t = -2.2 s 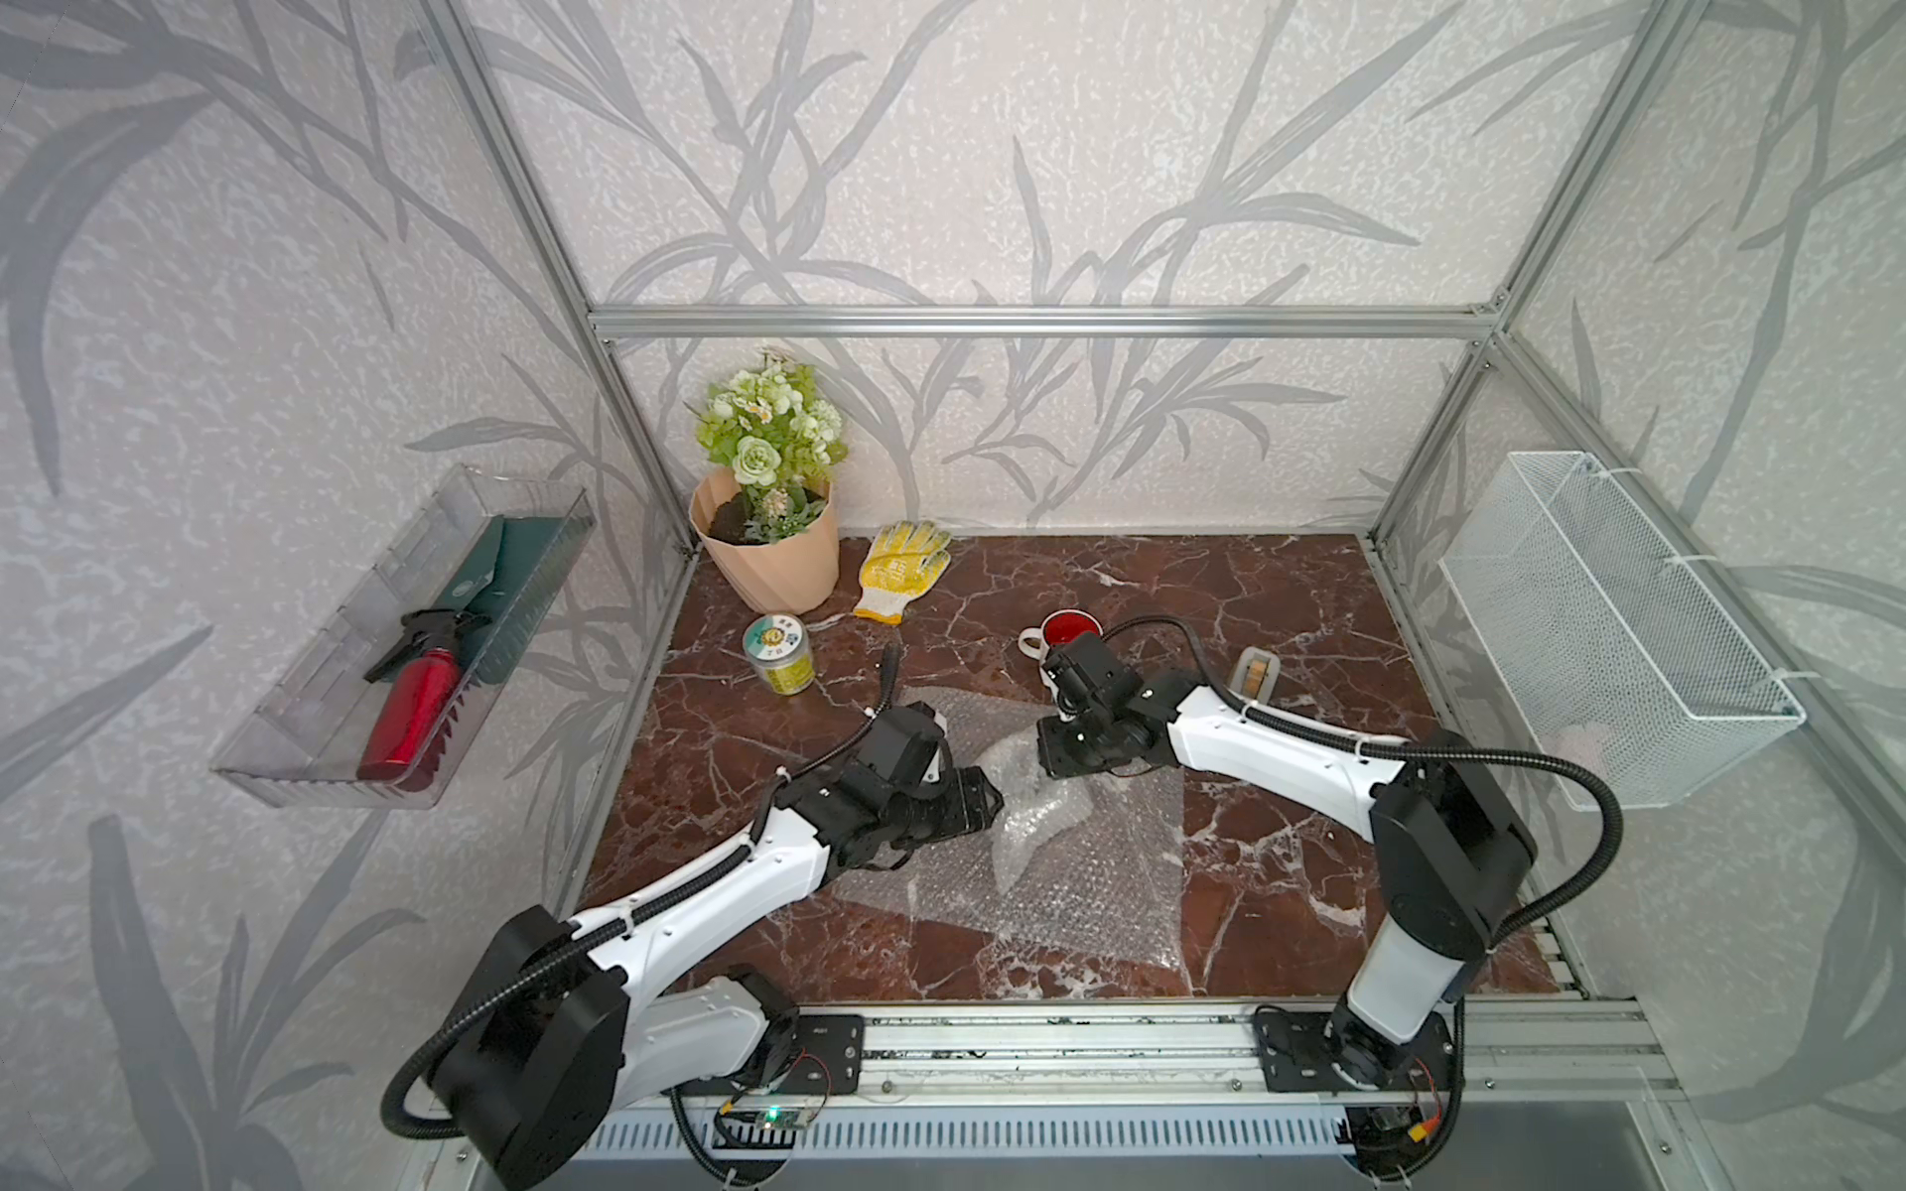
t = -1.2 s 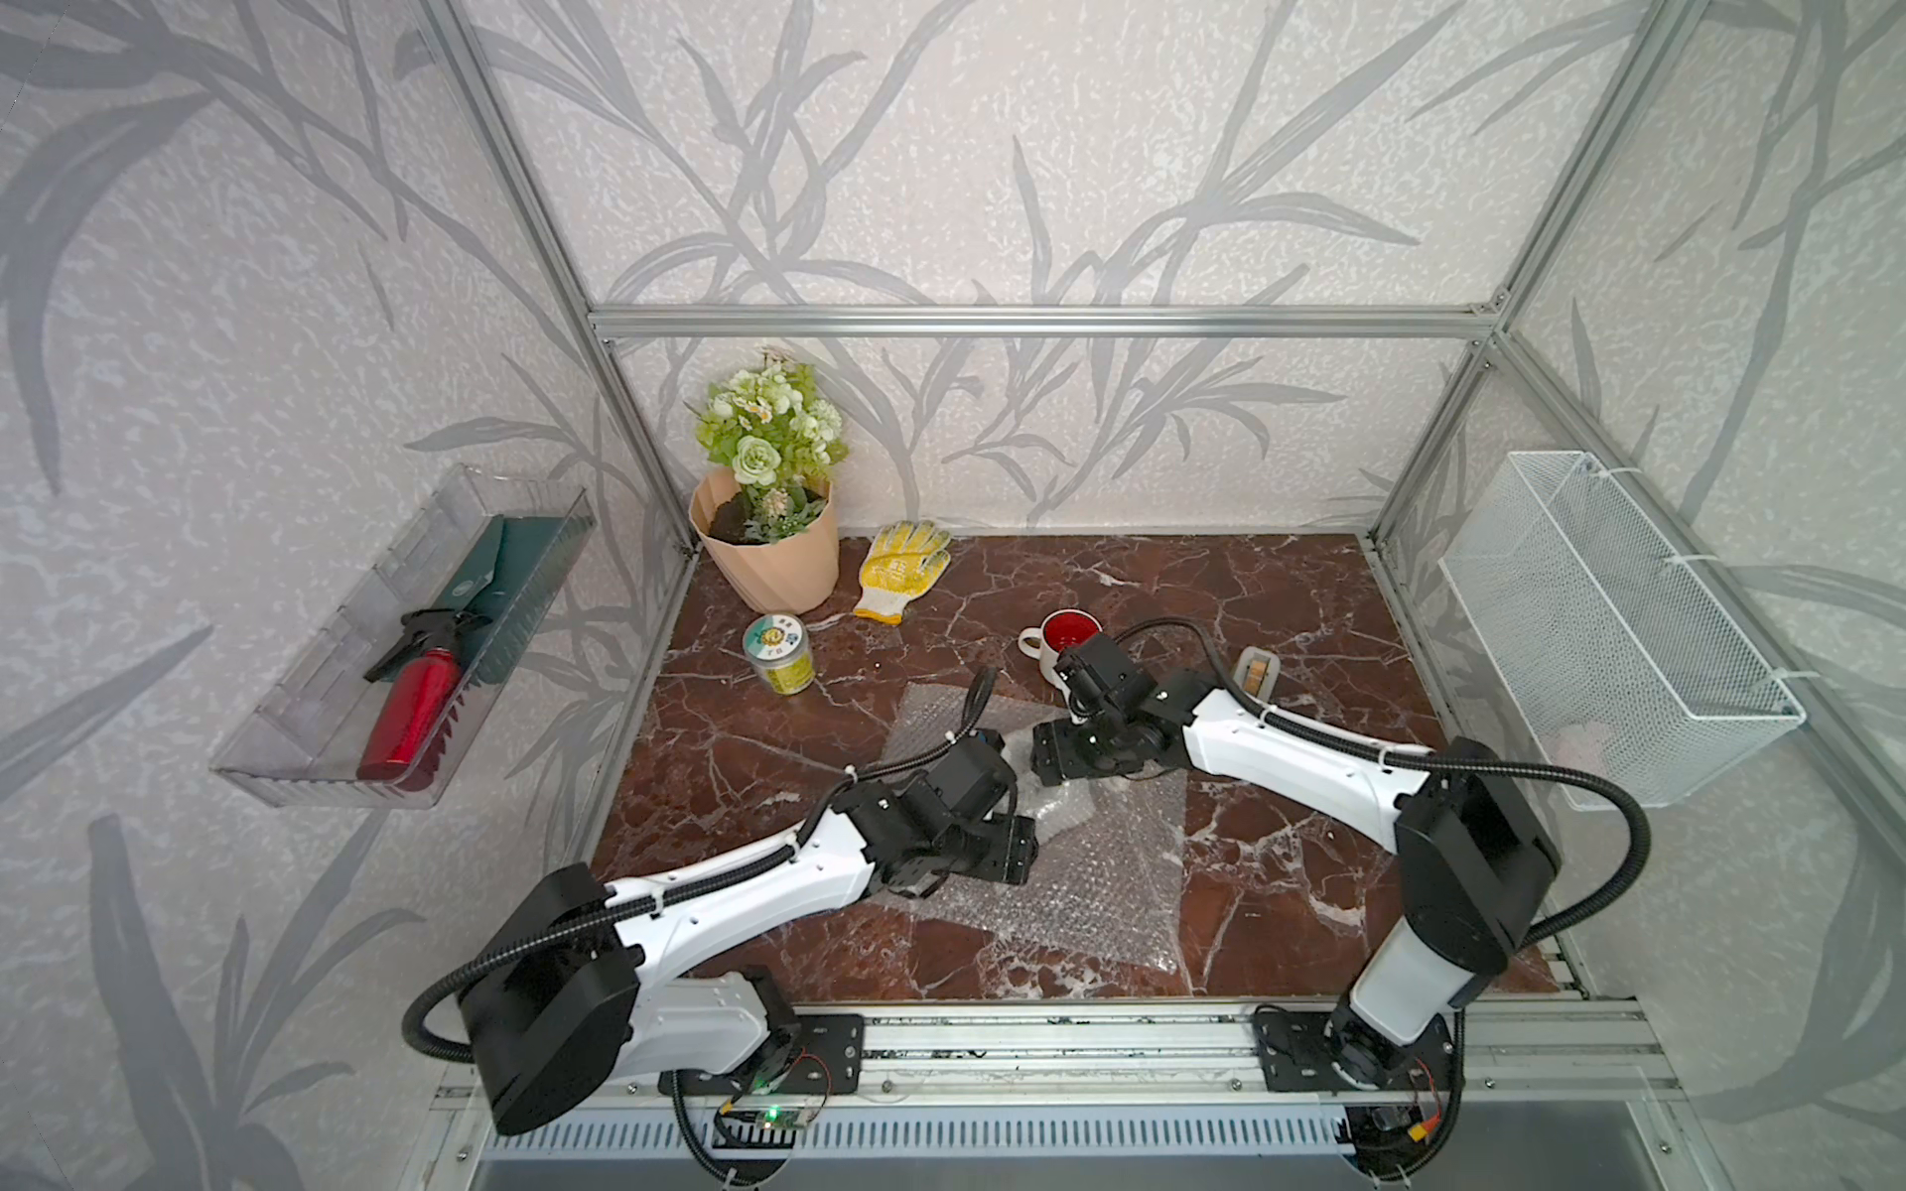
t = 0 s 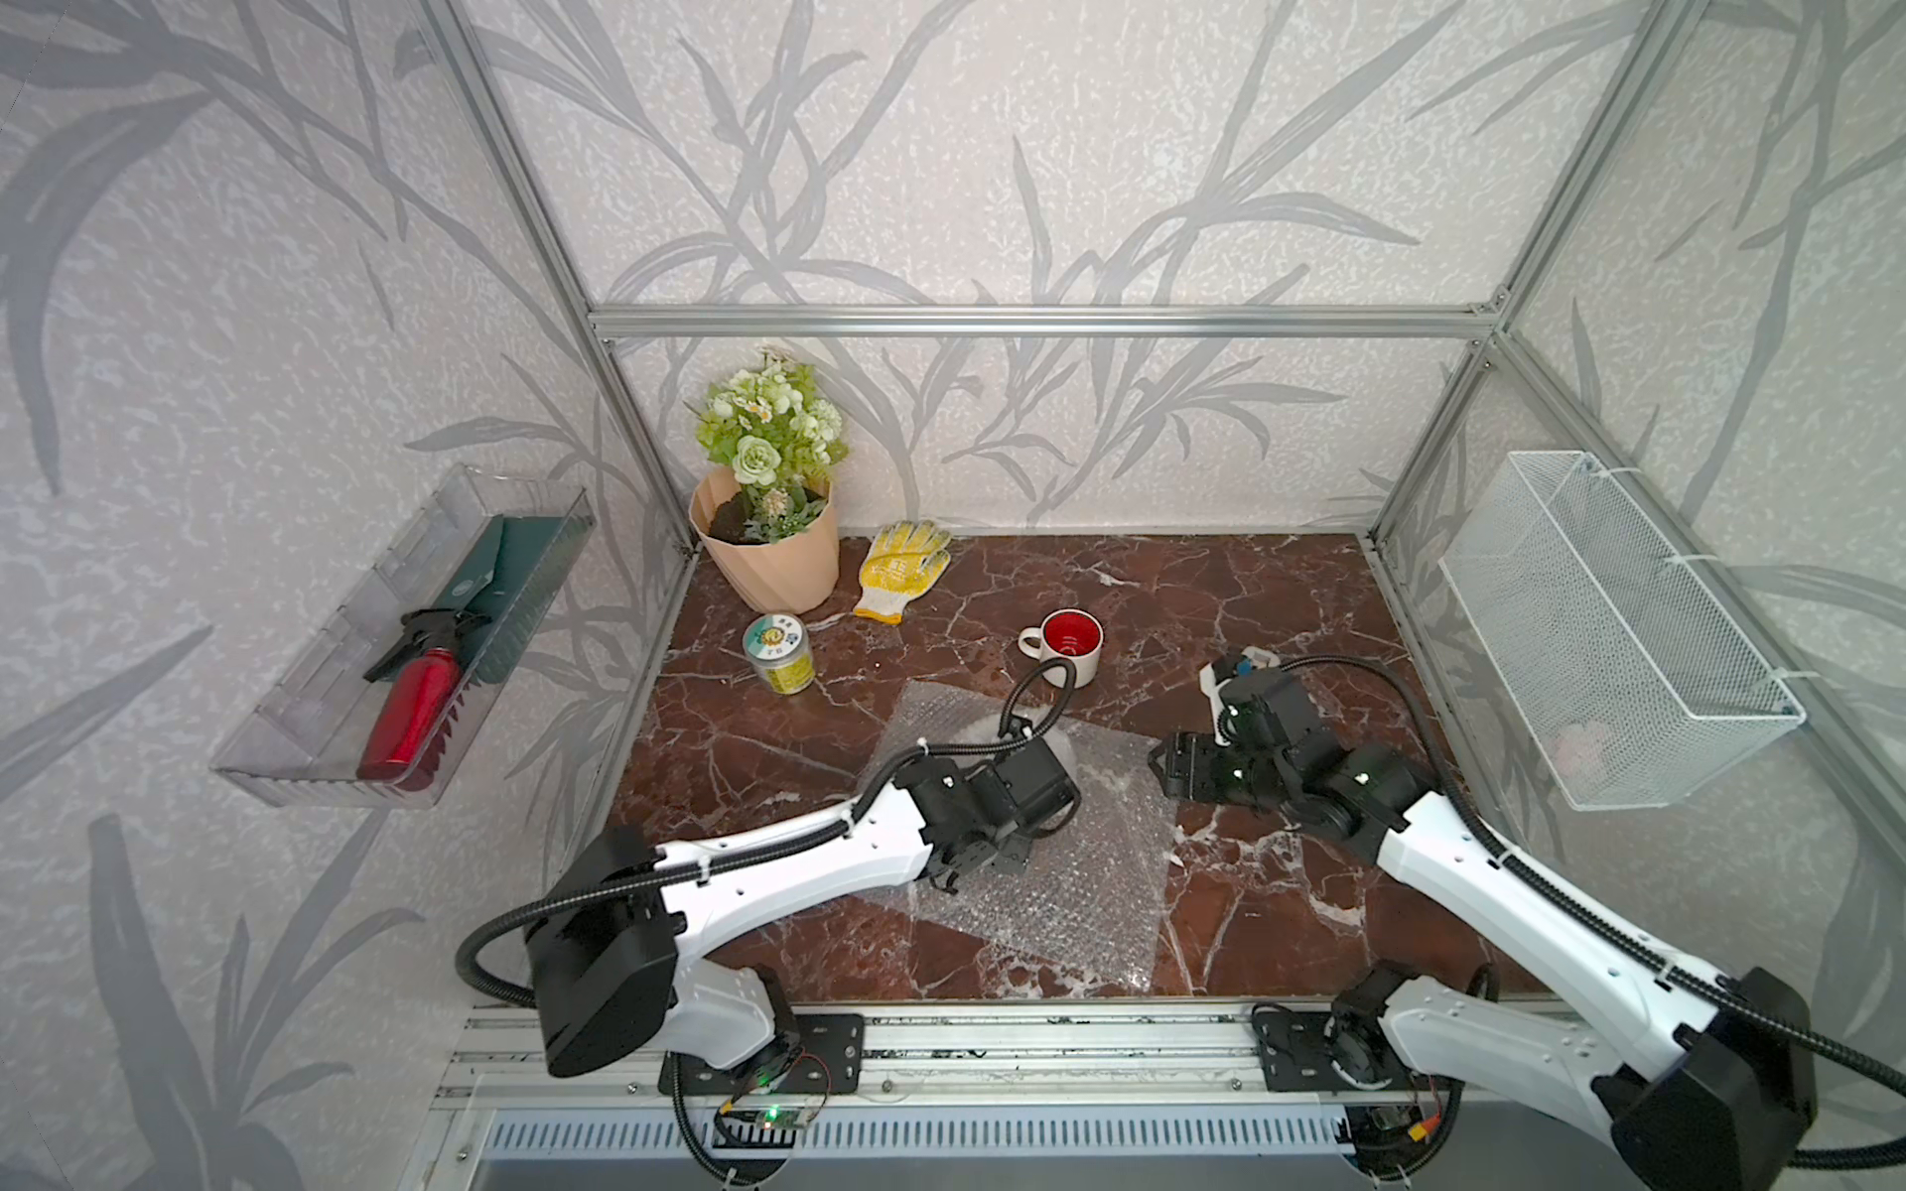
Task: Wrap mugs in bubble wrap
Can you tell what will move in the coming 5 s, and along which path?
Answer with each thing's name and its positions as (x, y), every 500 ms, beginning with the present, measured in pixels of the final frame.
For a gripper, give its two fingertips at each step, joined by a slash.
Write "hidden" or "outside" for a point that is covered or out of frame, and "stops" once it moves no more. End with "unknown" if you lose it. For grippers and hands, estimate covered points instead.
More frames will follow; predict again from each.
bubble-wrapped mug bundle: (1007, 792) (996, 725) (985, 658) (976, 604) stops
white mug with red interior: (1066, 646) (1066, 646) (1066, 646) (1066, 646) (1066, 646) (1066, 646) (1066, 646) (1069, 646) (1089, 638) (1115, 625) (1118, 623)
robot's left gripper: (986, 818)/(999, 823) (933, 677)/(947, 680) (941, 627)/(952, 630) (933, 609)/(979, 621) (864, 628)/(941, 628) (852, 722)/(927, 706) (877, 768)/(944, 748) (896, 757)/(962, 742) (924, 729)/(990, 723) (1033, 645)/(1076, 658) (1059, 617)/(1095, 634)
robot's right gripper: (1153, 758)/(1205, 763) (1169, 753)/(1221, 758) (1179, 765)/(1231, 767) (1182, 786)/(1233, 792) (1118, 871)/(1120, 871) (1156, 870)/(1159, 870) (1112, 755)/(1153, 755) (1033, 670)/(1101, 671) (1114, 654)/(1181, 661) (1159, 672)/(1220, 686) (1211, 698)/(1273, 711)

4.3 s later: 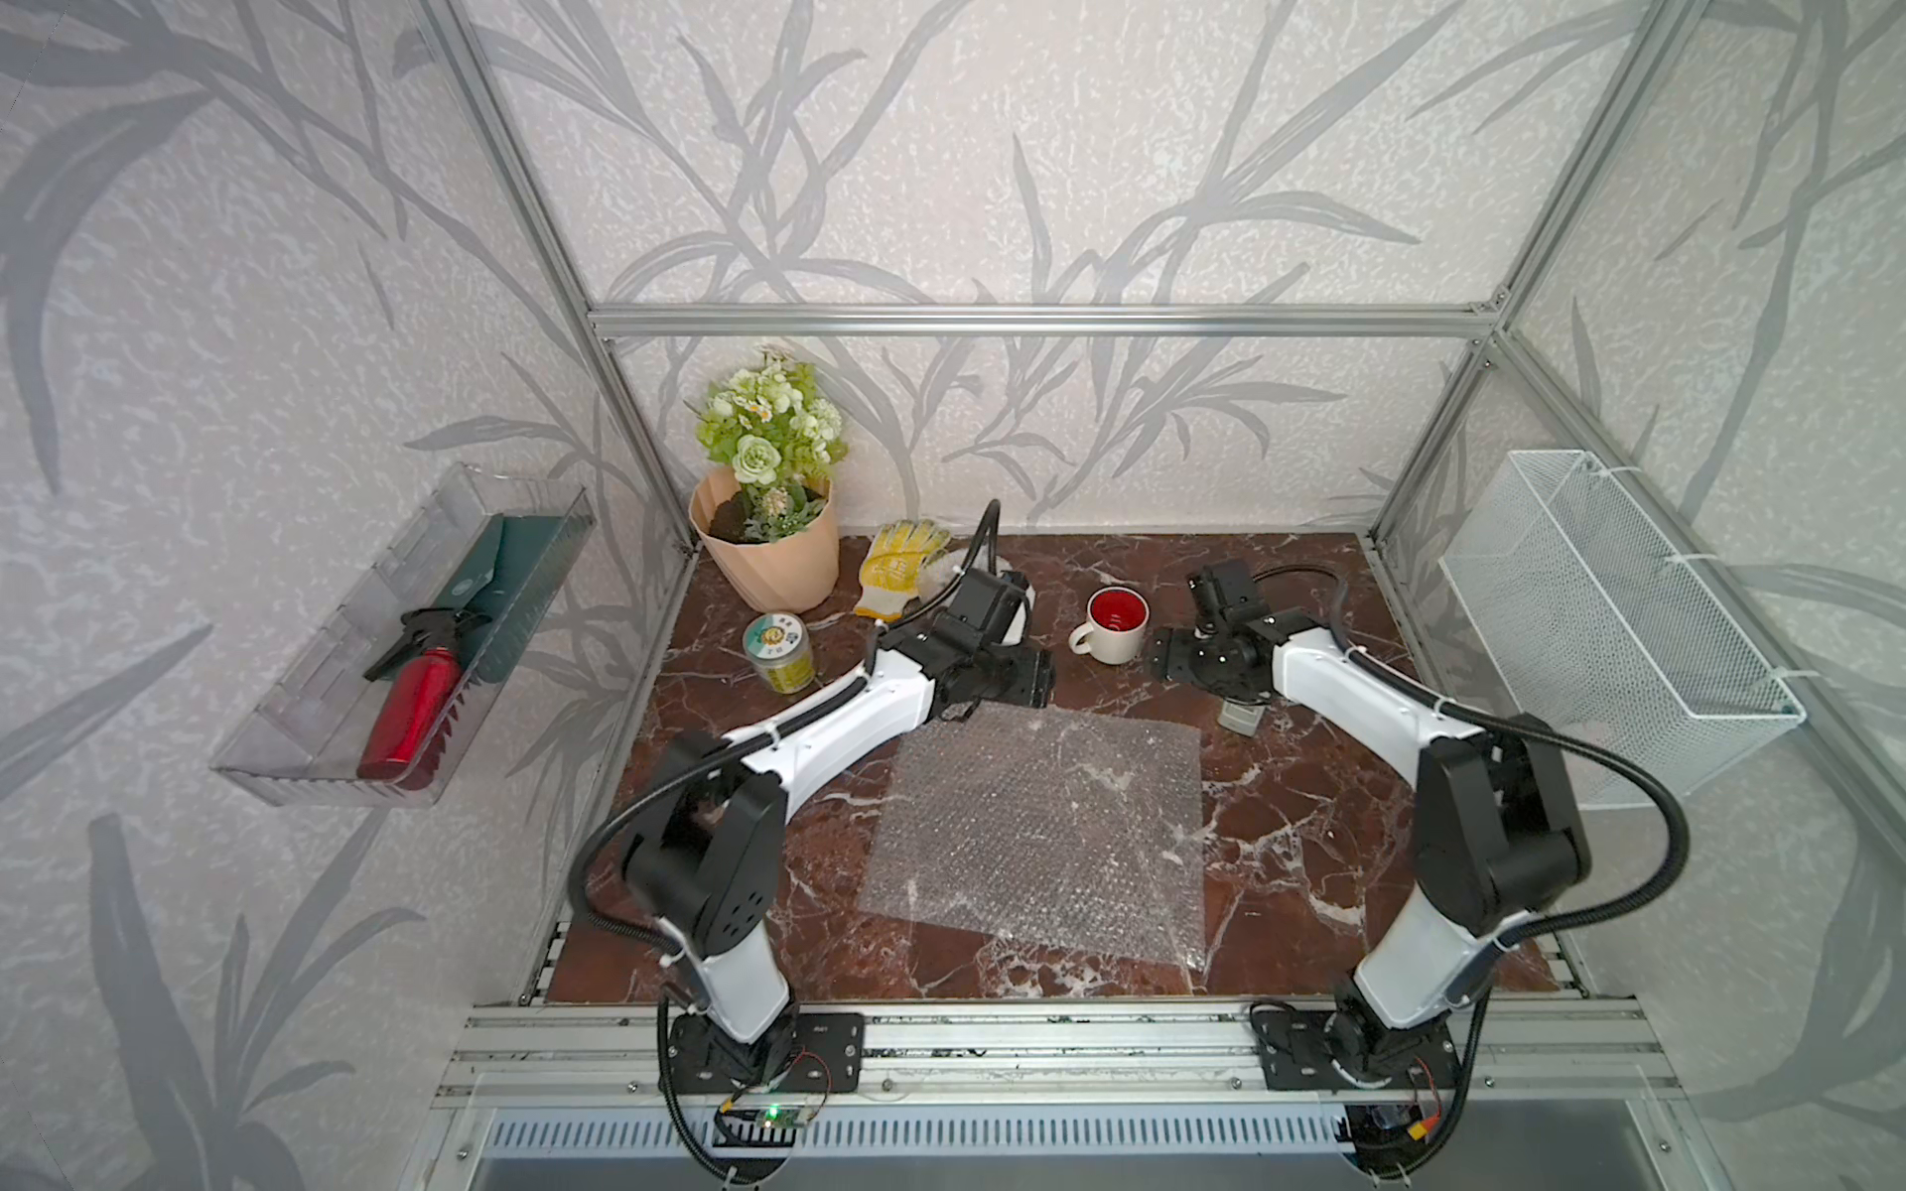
white mug with red interior: (1114, 625) (1117, 624) (1120, 622) (1109, 620) (1081, 616) hidden hidden hidden hidden (1048, 798) (1048, 798)
robot's left gripper: (1004, 671)/(1051, 678) (1044, 626)/(1085, 644) (1079, 630)/(1098, 639) (1088, 639)/(1096, 642) (1051, 651)/(1060, 655) (1018, 799)/(1028, 803) (1027, 809)/(1038, 812) (1025, 835)/(1036, 837) (1018, 841)/(1059, 848) (986, 792)/(1063, 796) (934, 795)/(1008, 794)
robot's right gripper: (1153, 663)/(1217, 678) (1193, 688)/(1254, 699) (1217, 706)/(1279, 719) (1224, 722)/(1285, 735) (1225, 739)/(1286, 755) (1210, 802)/(1272, 823) (1211, 800)/(1272, 824) (1209, 802)/(1270, 826) (1207, 805)/(1268, 829) (1166, 846)/(1178, 849) (1173, 853)/(1175, 853)

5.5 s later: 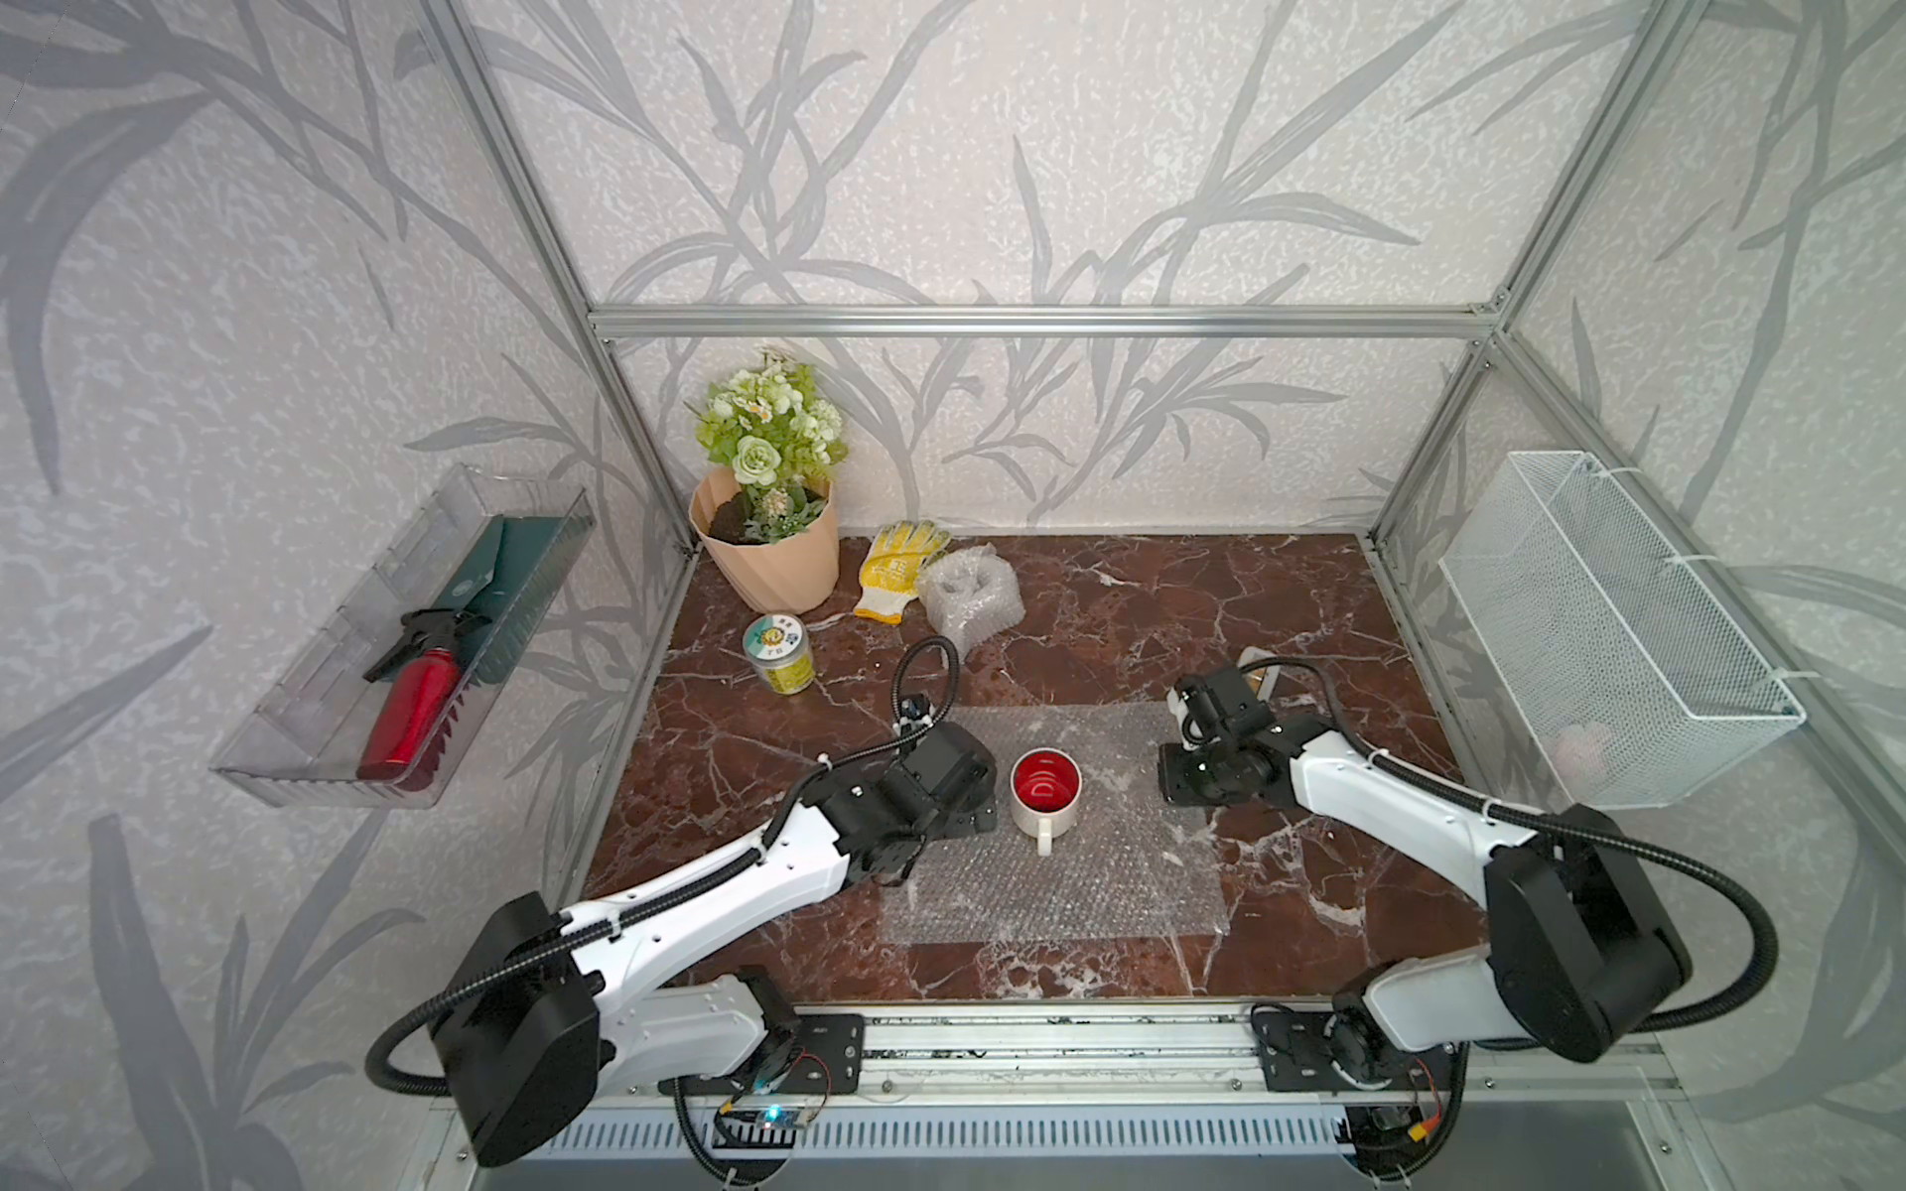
robot's left gripper: (902, 798)/(981, 788) (934, 769)/(1008, 759) (938, 775)/(1011, 766) (933, 776)/(1006, 766) (975, 787)/(1038, 778) (963, 781)/(1028, 770) (946, 778)/(1015, 758) (936, 772)/(1000, 742) (974, 784)/(1036, 759) stops
robot's right gripper: (1162, 784)/(1175, 784) (1158, 721)/(1186, 721) (1156, 726)/(1182, 724) (1160, 727)/(1167, 726) (1159, 701)/(1165, 701) (1127, 708)/(1132, 708) (1070, 745)/(1076, 745) (1046, 793)/(1051, 793) (1035, 800)/(1039, 799) (1031, 802)/(1039, 801) (1065, 794)/(1098, 790)

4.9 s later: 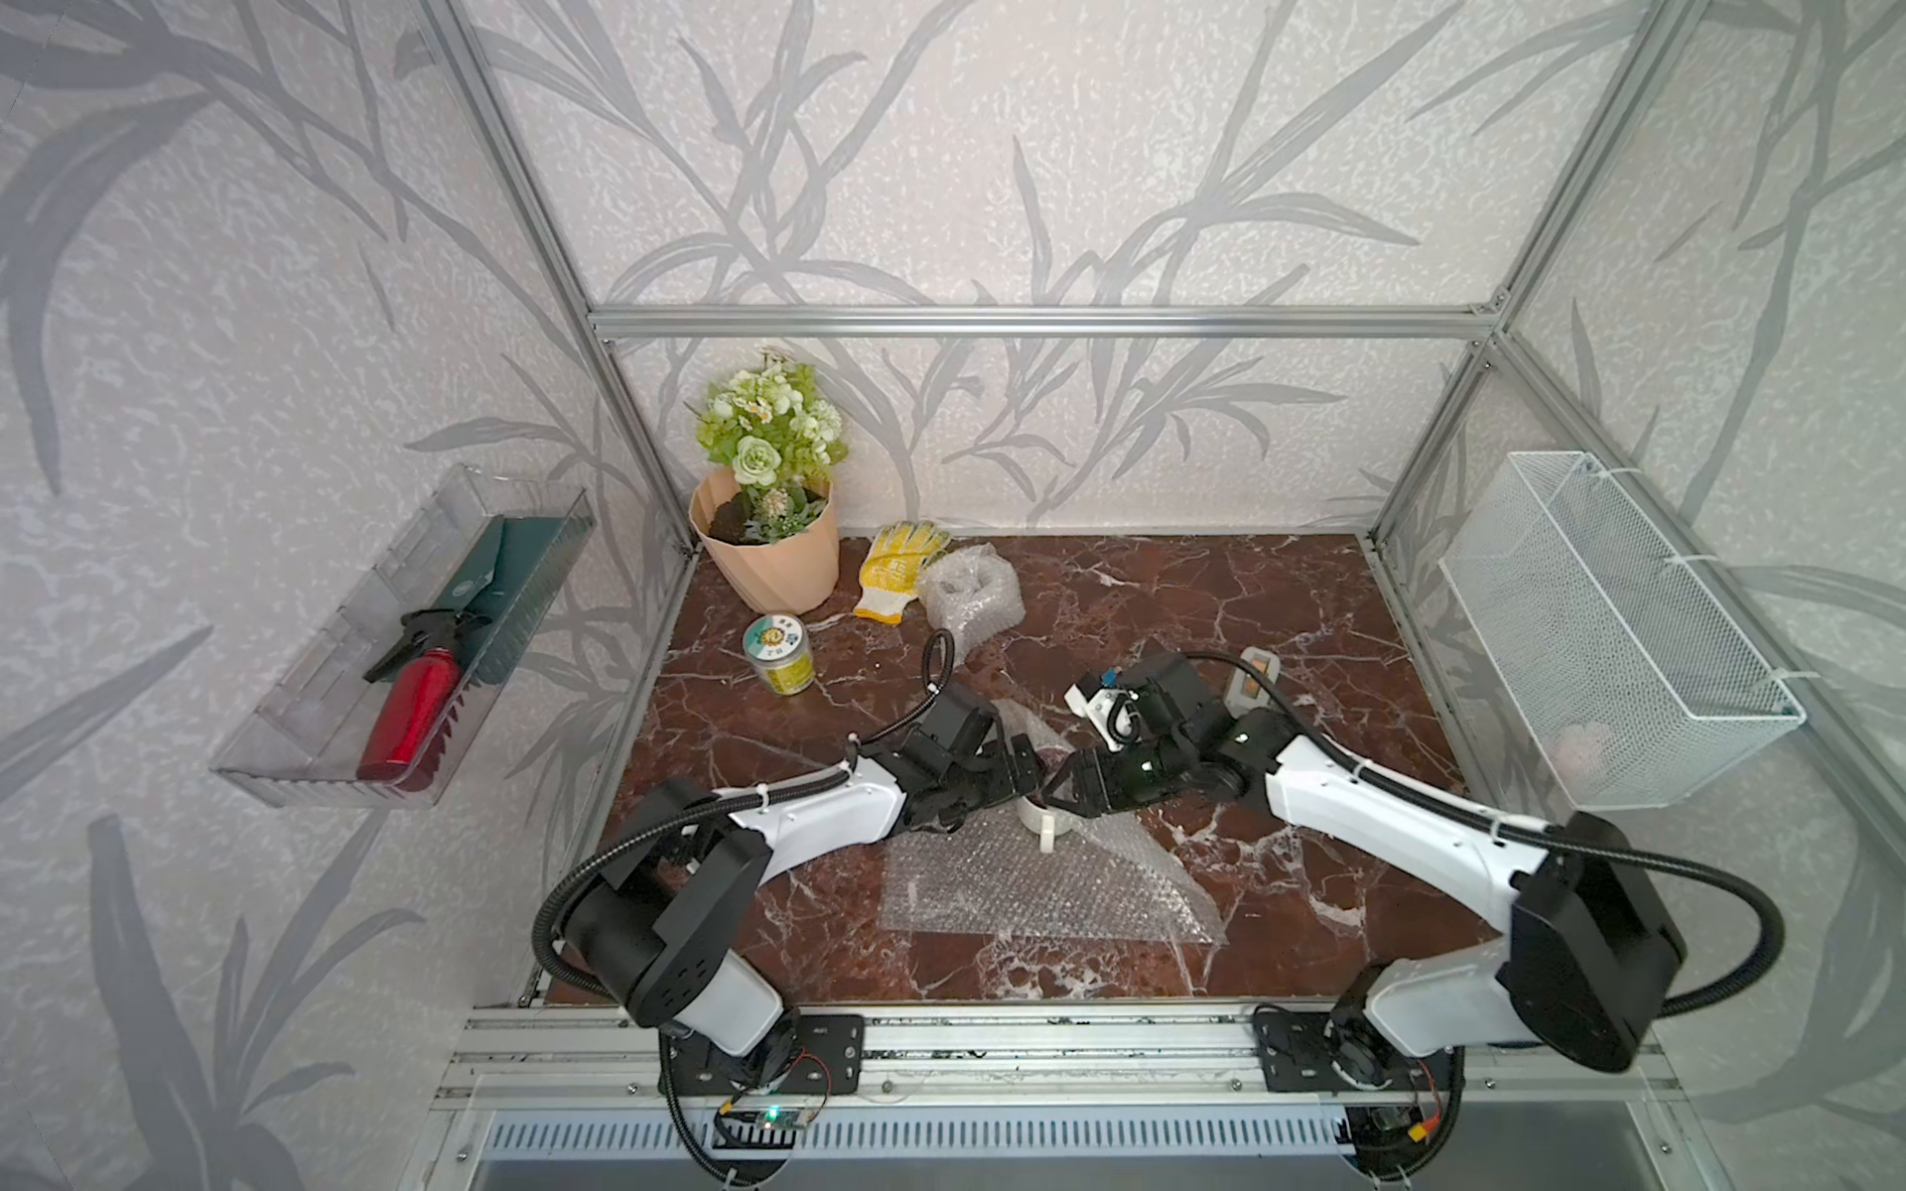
bubble wrap sheet: (1033, 834) (1033, 834) (1033, 834) (1031, 834) (997, 822) stops
robot's right gripper: (1044, 798)/(1072, 794) (1150, 869)/(1210, 870) (1174, 916)/(1232, 924) (1189, 913)/(1197, 915) (1110, 810)/(1115, 811) (1039, 757)/(1042, 757) (1037, 770)/(1039, 770) (1037, 775)/(1039, 776) (1037, 776)/(1039, 777) (1030, 768)/(1039, 770) (1059, 740)/(1100, 744)

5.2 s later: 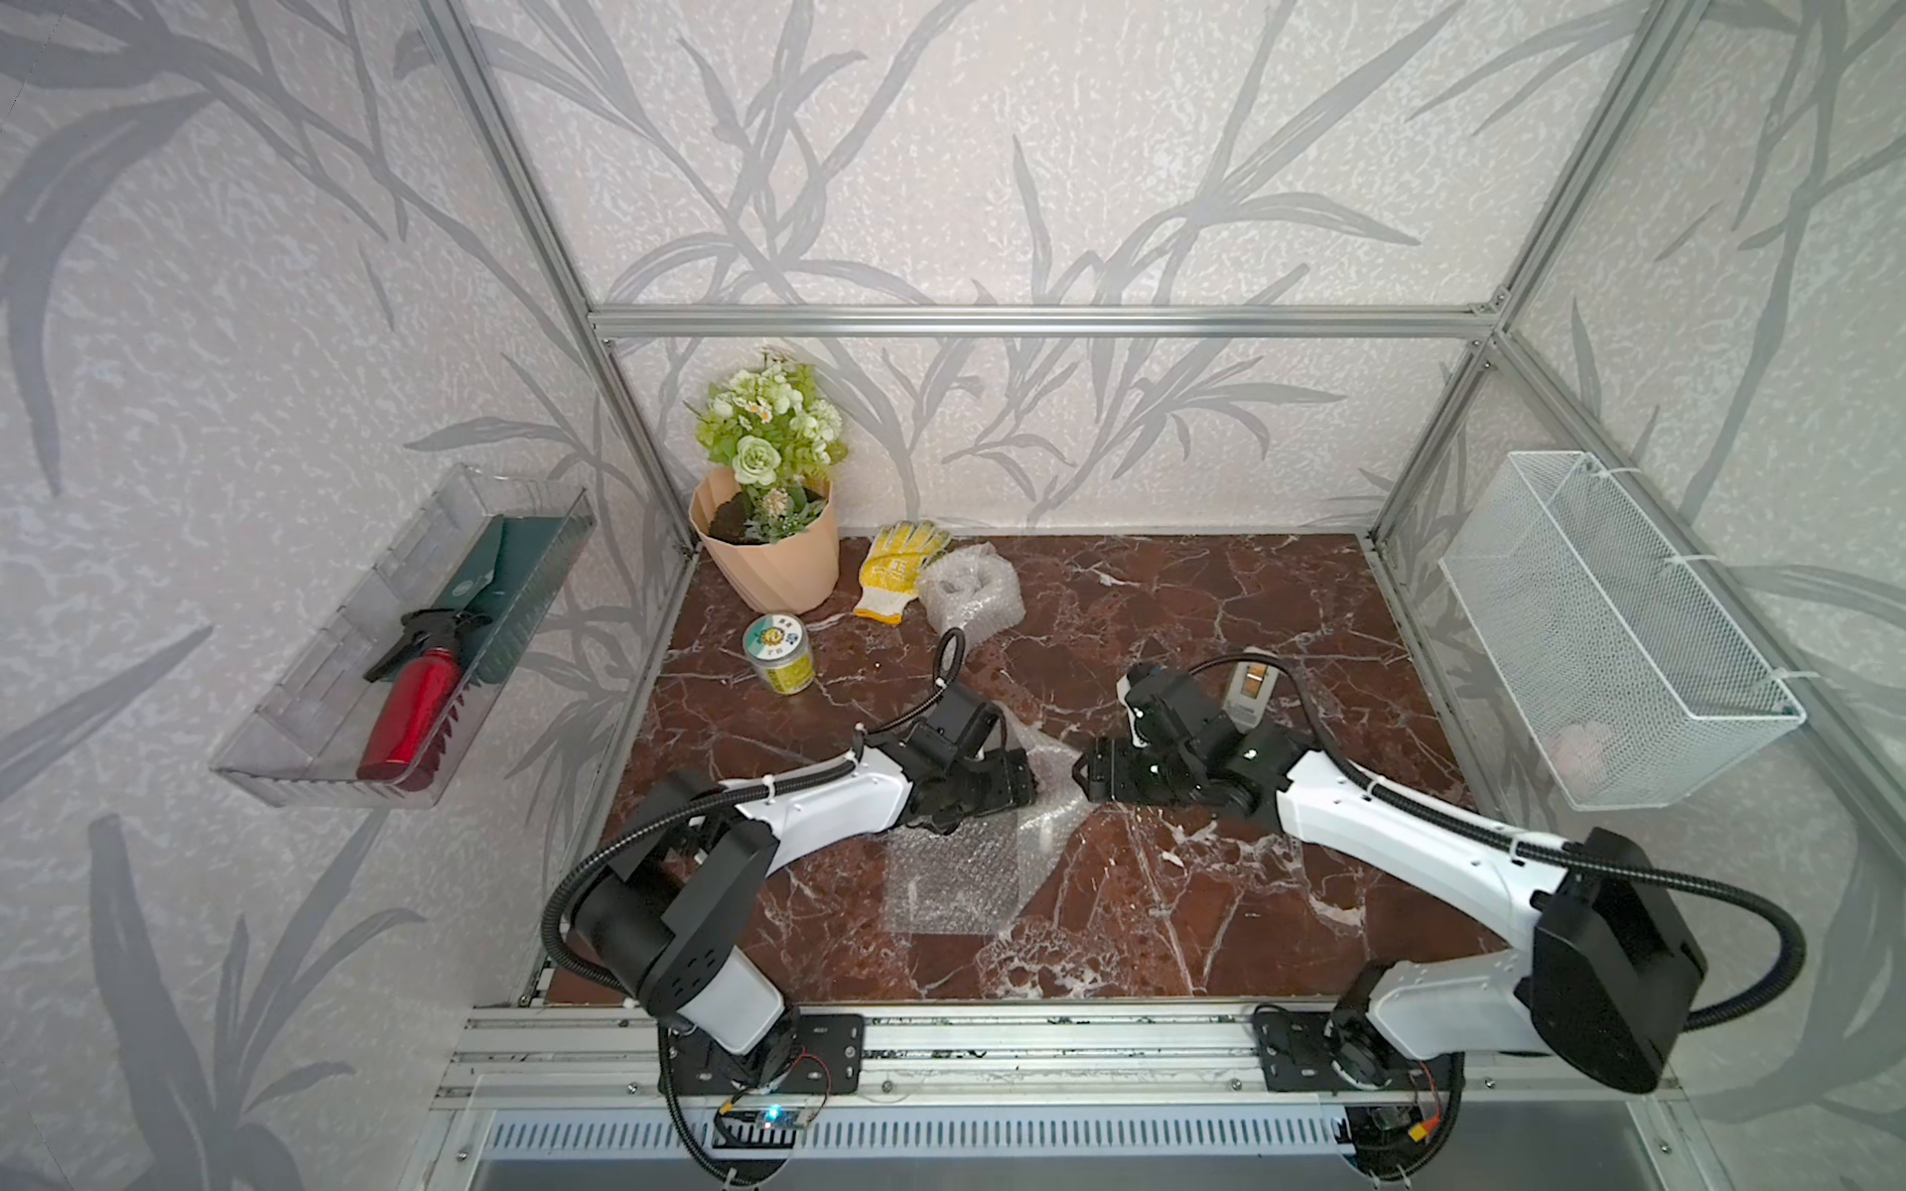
bubble wrap sheet: (986, 816) (986, 816) (986, 816) (986, 816) (986, 816) (986, 815) (991, 809) (1011, 792) stops
robot's left gripper: (978, 803)/(1035, 787) (976, 801)/(1034, 784) (886, 834)/(944, 814) (848, 922)/(893, 902) (869, 936)/(907, 920) (881, 921)/(906, 911) (905, 894)/(906, 894) (999, 767)/(1000, 766) (1055, 754)/(1057, 754) (1057, 777)/(1058, 777) (1062, 781)/(1063, 781)

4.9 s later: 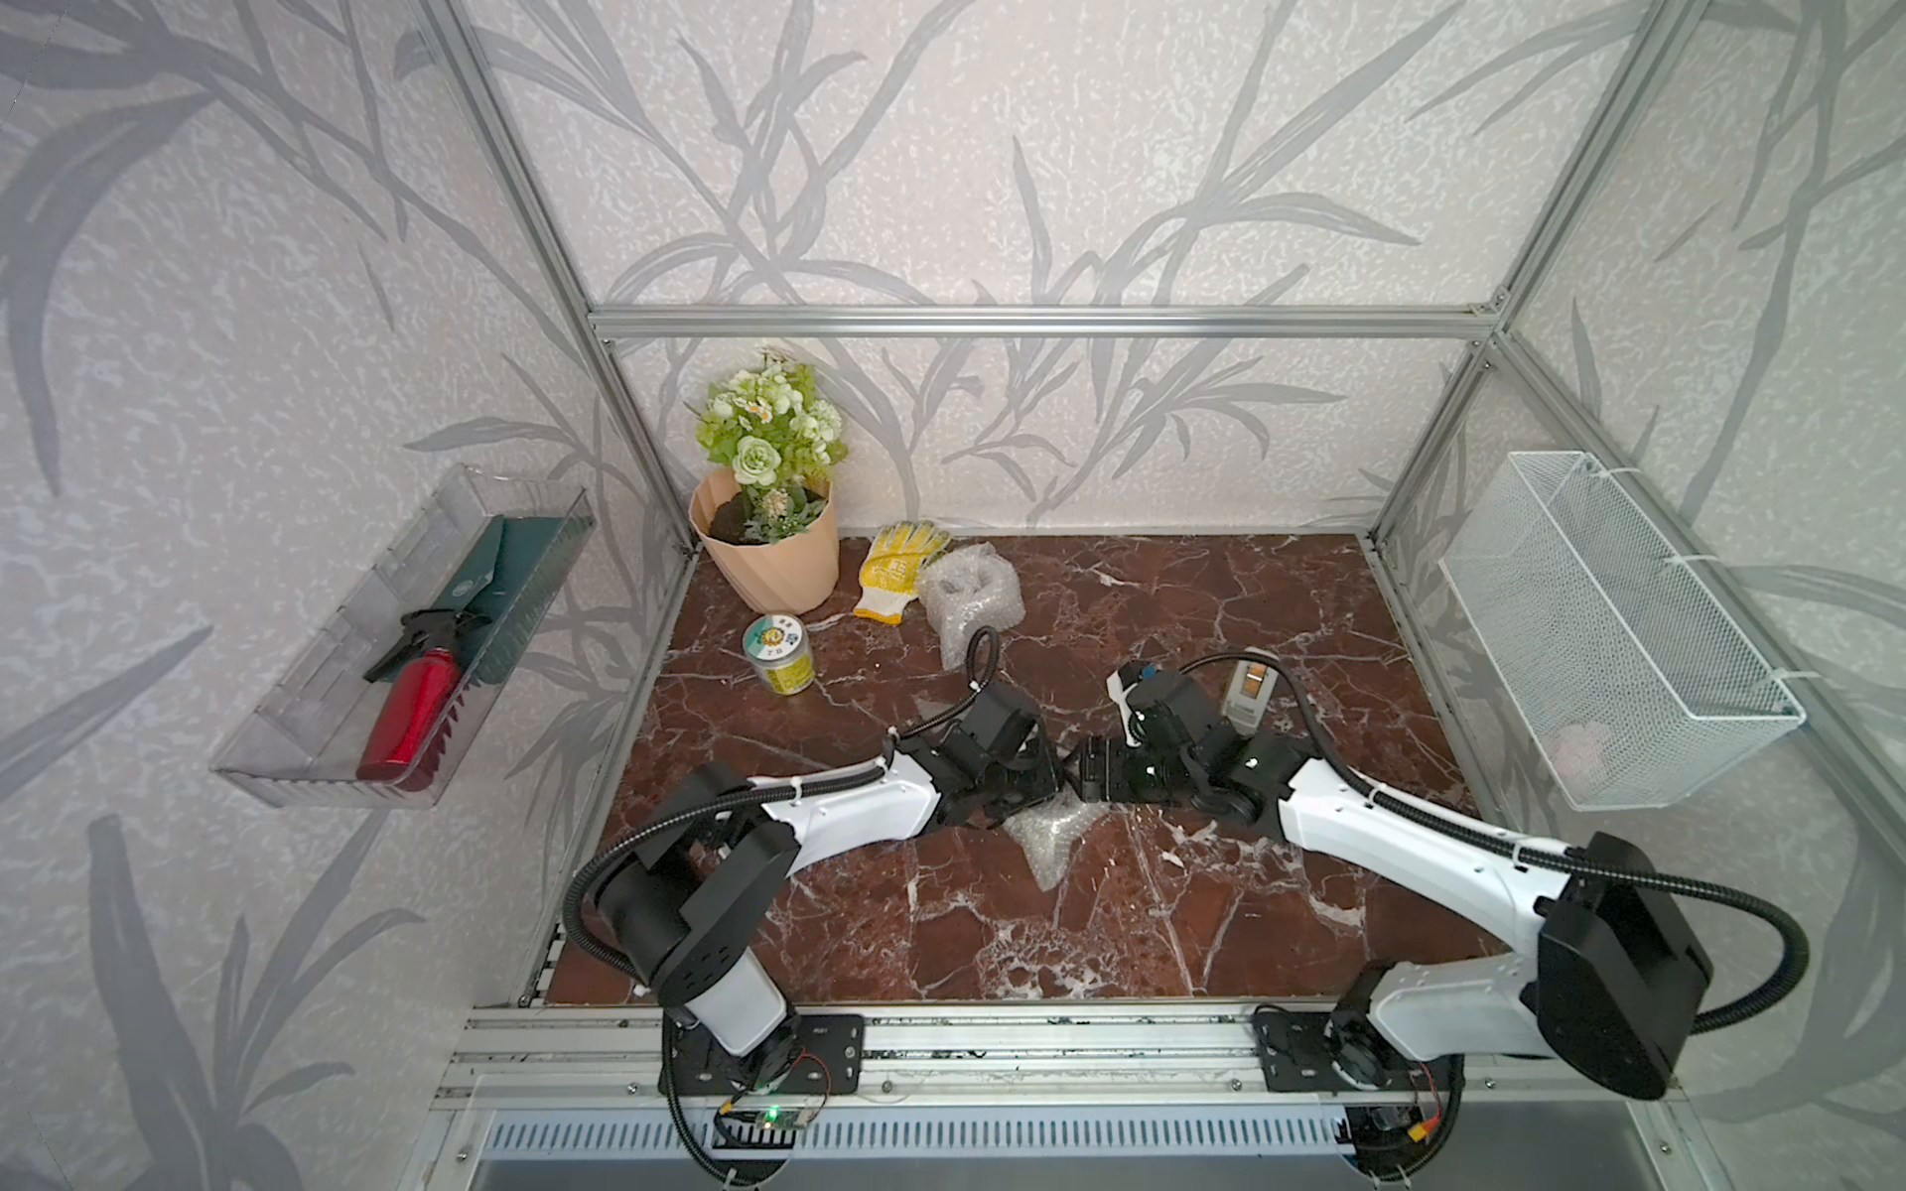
robot's left gripper: (1061, 781)/(1062, 780) (1064, 781)/(1065, 780) (1064, 781)/(1065, 781) (1060, 778)/(1061, 778) (1012, 736)/(1028, 729) (886, 749)/(927, 719) (888, 720)/(925, 686) (905, 722)/(922, 705) (919, 692)/(920, 692) (970, 686)/(971, 685) (1038, 745)/(1039, 744)
robot's right gripper: (1062, 768)/(1113, 771) (1066, 804)/(1120, 814) (1056, 804)/(1108, 816) (1051, 804)/(1099, 817) stops

